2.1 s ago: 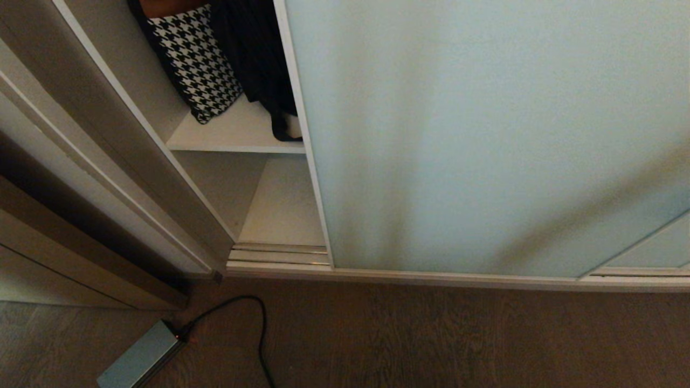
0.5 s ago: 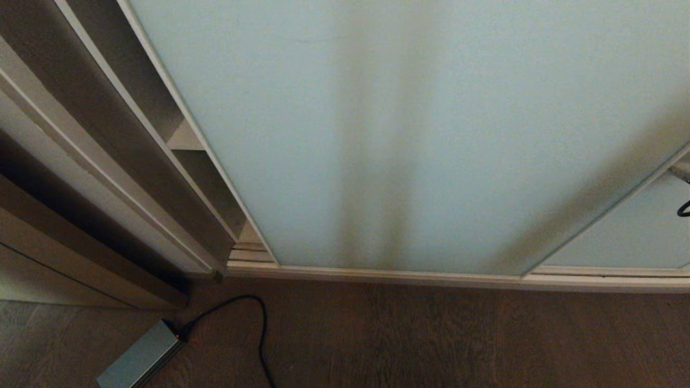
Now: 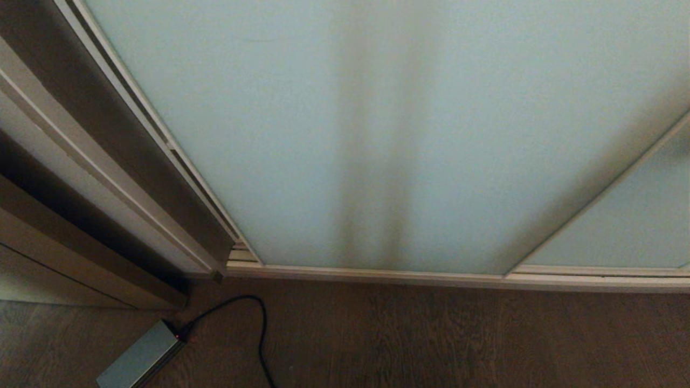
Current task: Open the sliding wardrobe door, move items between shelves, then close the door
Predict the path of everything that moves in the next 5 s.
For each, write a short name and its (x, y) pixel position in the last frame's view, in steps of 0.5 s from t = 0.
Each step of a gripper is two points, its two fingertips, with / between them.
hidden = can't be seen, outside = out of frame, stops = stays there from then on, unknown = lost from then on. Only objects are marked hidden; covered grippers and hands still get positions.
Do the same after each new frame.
frosted glass sliding door: (394, 116) (380, 115) (371, 113) stops
right gripper: outside outside (673, 174)/(680, 166) (671, 238)/(679, 231) outside outside outside outside outside outside outside

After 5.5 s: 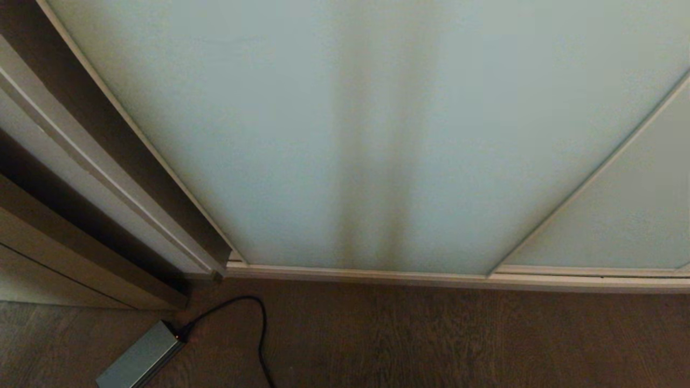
frosted glass sliding door: (369, 113) (369, 113) (369, 113) (369, 113) (370, 113) (379, 114) (394, 116) (424, 121) (460, 127) (507, 134) (548, 149)
left gripper: outside outside outside (53, 3)/(45, 0) (72, 8)/(65, 1) (87, 9)/(80, 1) (95, 3)/(87, 0) (147, 10)/(140, 2) (219, 23)/(213, 11) (293, 25)/(284, 12) outside

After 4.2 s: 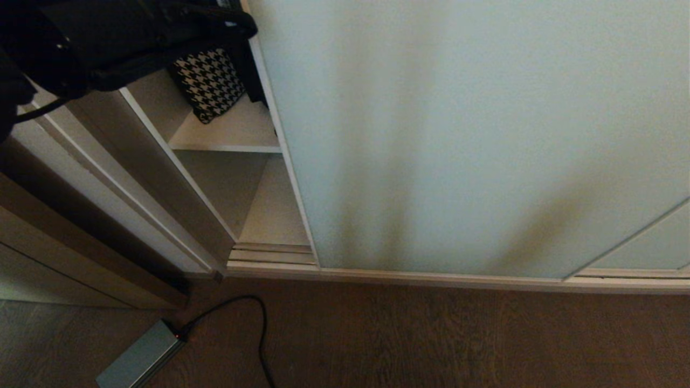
frosted glass sliding door: (477, 129) (528, 136) (560, 159) (591, 182) (622, 205) (631, 225) (637, 235) stops
left gripper: (256, 30)/(249, 17) (317, 22)/(307, 8) outside outside outside outside outside outside outside outside outside

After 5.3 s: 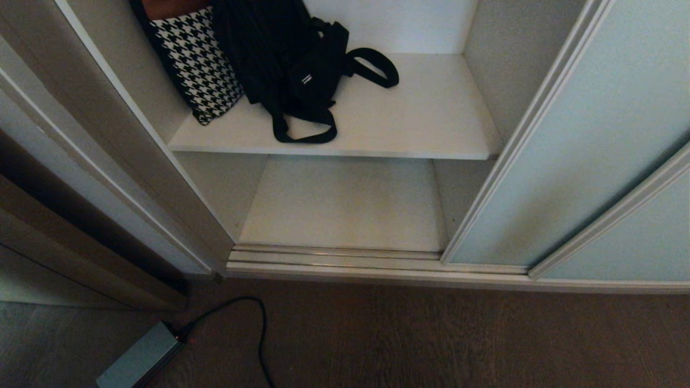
frosted glass sliding door: (636, 235) (635, 234) (635, 233) (635, 233) (635, 233) (635, 233) (637, 252) (639, 262) (639, 267) stops
black backpack: (282, 56) (282, 56) (282, 56) (282, 56) (282, 56) (282, 56) (278, 63) (276, 67) stops
houndstooth bag with brown top: (192, 54) (192, 54) (192, 54) (192, 54) (192, 54) (192, 54) (182, 59) (177, 61) stops

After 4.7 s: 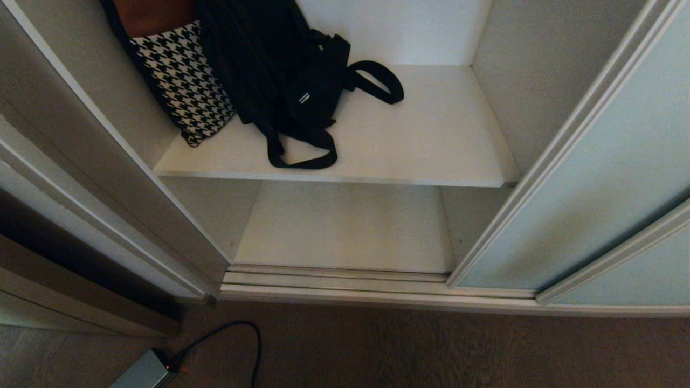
left gripper: outside (50, 65)/(32, 41) (158, 69)/(127, 45) (228, 74)/(191, 53) (265, 71)/(229, 57) (276, 75)/(246, 62) (270, 72)/(240, 61) (272, 75)/(253, 66) (274, 76)/(260, 69) stops

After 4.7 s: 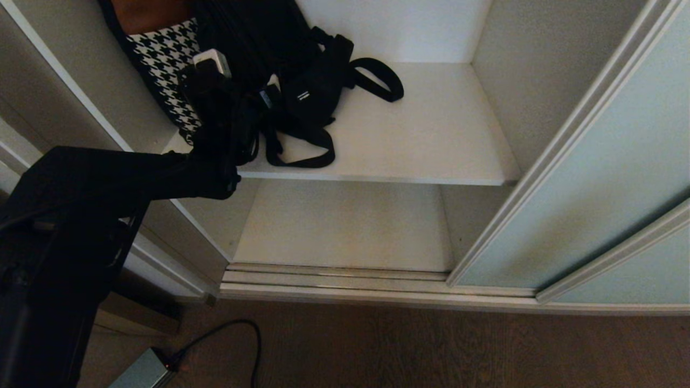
frosted glass sliding door: (639, 268) (641, 287) (643, 306) (643, 306) (643, 306) (641, 292) (639, 263) stops
black backpack: (275, 69) (274, 71) (274, 73) (274, 73) (274, 73) (272, 72) (271, 73) (265, 75) (258, 77) (205, 100) (135, 131)
houndstooth bag with brown top: (174, 63) (161, 66) (149, 69) (149, 69) (149, 69) (159, 66) (177, 60) (180, 59) (181, 59) (192, 55) (210, 47)
left gripper: (276, 77)/(265, 71) (274, 79)/(264, 73) (272, 81)/(262, 74) (269, 77)/(259, 71) (266, 74)/(256, 67) (265, 72)/(255, 65) (263, 70)/(254, 64) (249, 43)/(238, 37) (233, 13)/(221, 6) outside outside

